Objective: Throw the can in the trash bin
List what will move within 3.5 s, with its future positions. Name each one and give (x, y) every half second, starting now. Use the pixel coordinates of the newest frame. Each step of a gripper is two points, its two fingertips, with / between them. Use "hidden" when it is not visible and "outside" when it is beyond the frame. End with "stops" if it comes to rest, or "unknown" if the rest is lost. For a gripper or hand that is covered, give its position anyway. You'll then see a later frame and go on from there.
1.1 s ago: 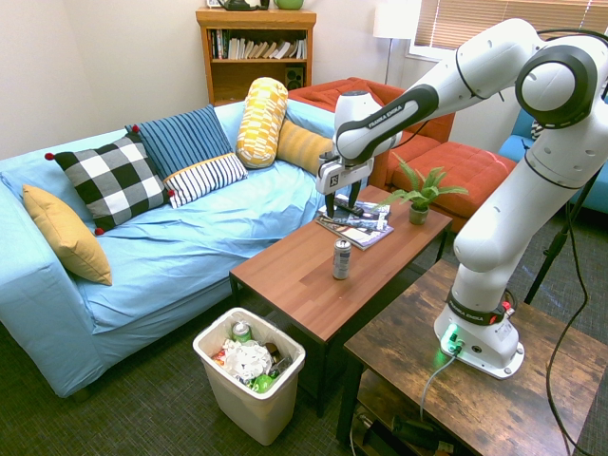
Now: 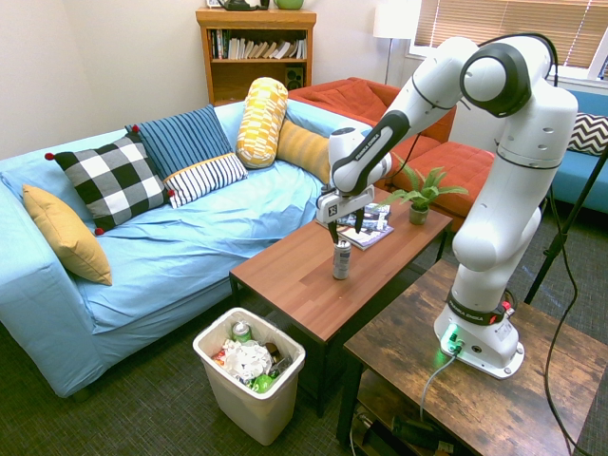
silver drink can: (341, 259) (341, 259) (341, 259) (341, 259) (341, 259) (342, 253) (310, 249) (269, 293)
robot gripper: (336, 243)/(357, 233) (336, 255)/(357, 245) (337, 262)/(358, 253) (335, 263)/(355, 253) (336, 262)/(352, 254) (336, 260)/(350, 252) (304, 257)/(318, 249) (264, 304)/(278, 294)

